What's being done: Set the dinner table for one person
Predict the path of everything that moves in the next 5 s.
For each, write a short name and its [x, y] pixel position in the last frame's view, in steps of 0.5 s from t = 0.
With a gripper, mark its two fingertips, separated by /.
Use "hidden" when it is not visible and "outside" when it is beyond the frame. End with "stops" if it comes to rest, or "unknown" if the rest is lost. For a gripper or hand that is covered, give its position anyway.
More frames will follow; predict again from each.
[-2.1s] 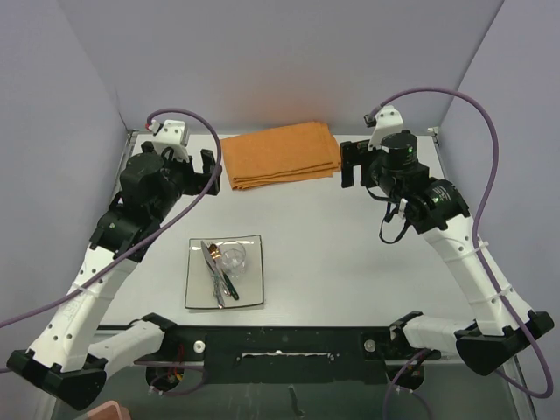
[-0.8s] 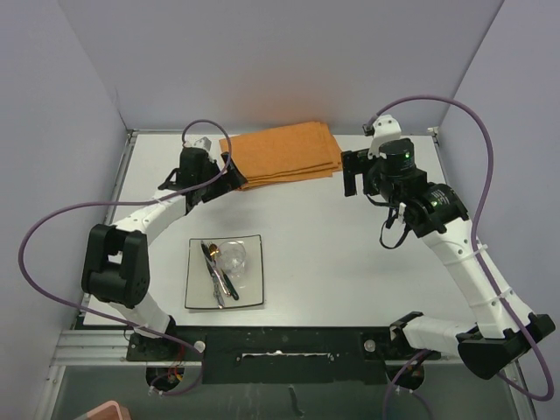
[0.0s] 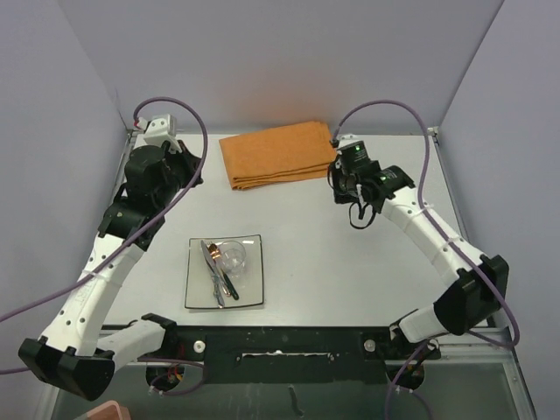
square white plate: [225, 272] [225, 272] [225, 272] [225, 272] [225, 272] [226, 272] [229, 272] [259, 259] [310, 236] [345, 227] [365, 230]
clear glass: [232, 258] [232, 258] [232, 258] [232, 258] [232, 258] [234, 258] [237, 258] [268, 248] [322, 229] [358, 223] [378, 229]
silver knife: [214, 268] [214, 268] [214, 268] [214, 268] [214, 268] [216, 267] [219, 267] [250, 253] [303, 228] [339, 218] [362, 220]
gold spoon with dark handle: [224, 272] [224, 272] [224, 272] [224, 272] [224, 272] [226, 272] [229, 271] [258, 258] [309, 235] [343, 225] [364, 227]
silver fork: [217, 282] [217, 282] [217, 282] [217, 282] [217, 282] [218, 281] [220, 281] [249, 265] [297, 237] [331, 225] [352, 227]
robot's left gripper: [200, 160]/[202, 160] [195, 169]/[198, 169] [184, 171]/[213, 170] [185, 172]/[215, 171] [189, 168]/[219, 169] [188, 167]/[219, 168] [187, 166]/[218, 167] [185, 163]/[217, 164] [186, 163]/[218, 164] [186, 161]/[218, 162] [187, 158]/[219, 160]
robot's right gripper: [335, 196]/[337, 195] [305, 231]/[308, 230] [283, 248]/[299, 241] [266, 243]/[278, 242] [263, 236]/[271, 238] [252, 242]/[259, 244] [256, 249]/[258, 249] [296, 237]/[299, 238] [350, 224]/[353, 226] [396, 236]/[400, 240] [413, 244]/[415, 246]

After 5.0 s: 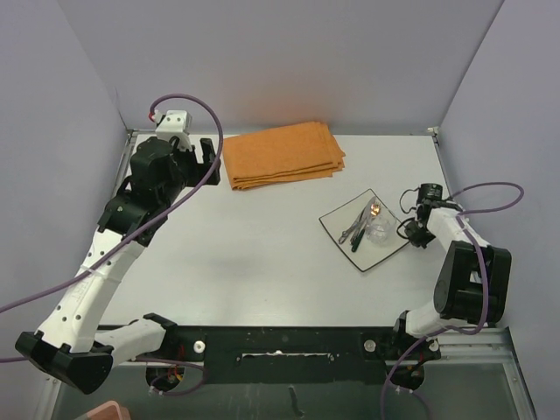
square white plate: [367, 230] [367, 230] [367, 230] [367, 230] [367, 230] [371, 228] [385, 228] [398, 228] [410, 230] [414, 231] [417, 232]
clear glass: [379, 229] [379, 229] [379, 229] [379, 229] [379, 229] [384, 229] [396, 229] [409, 230] [424, 228] [429, 228] [431, 227]
silver knife: [363, 220] [363, 220] [363, 220] [363, 220] [363, 220] [368, 219] [382, 218] [397, 218] [409, 219] [412, 219] [415, 220]
gold spoon with dark handle: [366, 228] [366, 228] [366, 228] [366, 228] [366, 227] [369, 227] [381, 225] [395, 225] [408, 227] [411, 228] [415, 228]
silver fork: [353, 227] [353, 227] [353, 227] [353, 227] [354, 227] [357, 224] [371, 222] [385, 221] [398, 222] [402, 223] [405, 224]
robot's right gripper: [412, 241]/[415, 244] [399, 189]/[412, 199] [318, 195]/[320, 194] [307, 229]/[309, 228] [315, 239]/[317, 238] [325, 229]/[327, 229] [343, 221]/[345, 221] [357, 221]/[359, 221] [371, 229]/[373, 229] [376, 233]/[378, 234] [381, 236]/[384, 237]

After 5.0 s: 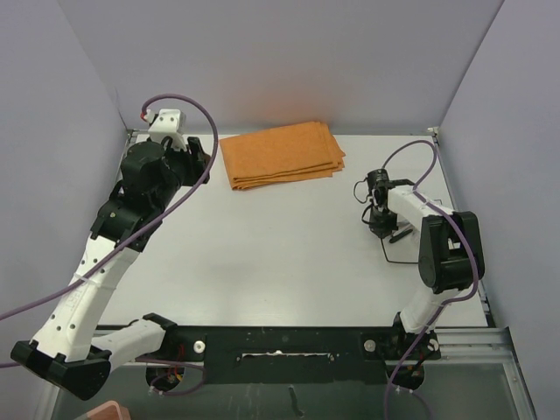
robot's left gripper: [189, 155]/[209, 156] [181, 158]/[212, 159] [207, 180]/[239, 184] [209, 175]/[228, 164] [238, 178]/[249, 165] [228, 167]/[239, 154] [227, 165]/[241, 154] [225, 165]/[241, 155] [225, 168]/[241, 159] [230, 167]/[246, 157] [247, 161]/[248, 160]
robot's right gripper: [381, 236]/[384, 237] [372, 234]/[375, 235] [319, 179]/[335, 176] [321, 165]/[337, 161] [322, 168]/[338, 164] [332, 167]/[349, 168] [322, 165]/[336, 168] [320, 165]/[335, 168] [326, 165]/[341, 169] [332, 171]/[346, 175] [334, 167]/[348, 171]

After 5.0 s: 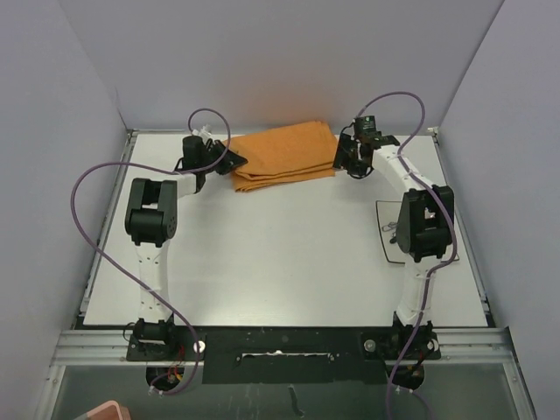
orange cloth placemat: [283, 156] [281, 167] [271, 181] [267, 188] [267, 188] [266, 188] [265, 188] [265, 187] [266, 187] [286, 190] [276, 199]
robot's left gripper: [246, 161]/[247, 160] [260, 131]/[261, 130] [263, 137]/[264, 136] [262, 137]/[263, 136] [262, 137]/[263, 136] [258, 138]/[259, 137] [257, 135]/[258, 134] [256, 134]/[258, 133] [252, 133]/[253, 132] [254, 133]/[255, 132] [249, 138]/[251, 137]
robot's right gripper: [333, 168]/[348, 172] [338, 161]/[353, 165] [317, 174]/[330, 183] [293, 214]/[311, 199] [318, 203]/[337, 184] [308, 208]/[325, 180] [287, 209]/[299, 180] [297, 195]/[311, 169] [300, 182]/[302, 180] [322, 159]/[324, 157] [326, 174]/[328, 171]

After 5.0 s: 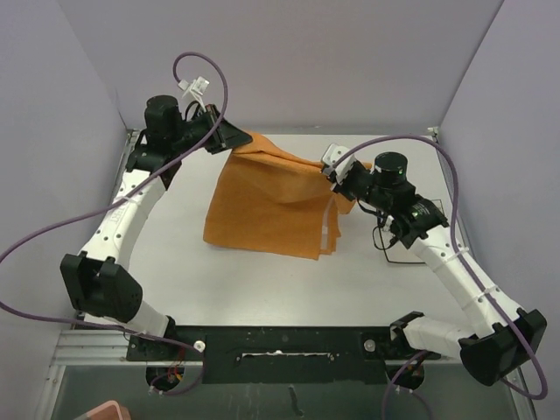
orange cloth placemat: [276, 199] [276, 208] [271, 212] [265, 210] [262, 202] [260, 197] [258, 195] [258, 195] [257, 201] [255, 220] [250, 236]
robot's left gripper: [250, 138]/[251, 137] [245, 150]/[246, 150] [249, 150]/[251, 150] [242, 146]/[243, 146] [237, 136]/[238, 135] [227, 142]/[243, 136] [232, 129]/[241, 129] [232, 178]/[234, 178] [227, 174]/[229, 174] [222, 162]/[224, 162] [215, 163]/[217, 163]
robot's right gripper: [326, 173]/[328, 170] [329, 178]/[331, 174] [314, 169]/[316, 166] [306, 159]/[307, 157] [295, 148]/[301, 141] [287, 154]/[312, 134] [297, 172]/[309, 165] [292, 203]/[294, 202] [283, 209]/[285, 208] [266, 249]/[268, 247] [258, 224]/[260, 222]

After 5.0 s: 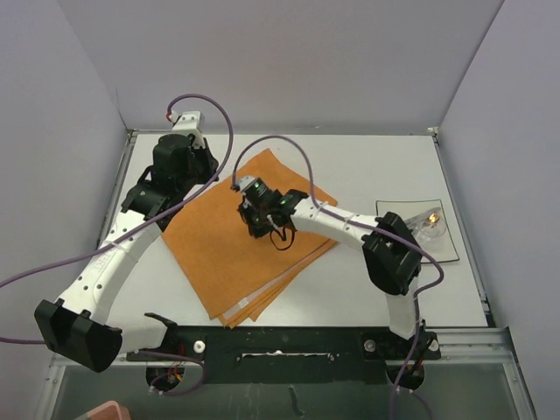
orange cloth placemat: [250, 236] [250, 236] [250, 236] [250, 236] [250, 236] [250, 236] [252, 229] [252, 224] [253, 219] [250, 215] [249, 211]
robot's left gripper: [216, 162]/[218, 162] [218, 180]/[220, 180] stops
robot's right gripper: [252, 232]/[254, 231] [305, 202]/[330, 188] [321, 207]/[343, 197] [321, 207]/[344, 198] [317, 220]/[338, 211] [322, 222]/[324, 221] [312, 187]/[315, 186] [307, 171]/[310, 170] [303, 163]/[305, 162] [292, 150]/[294, 149] [294, 130]/[296, 128]

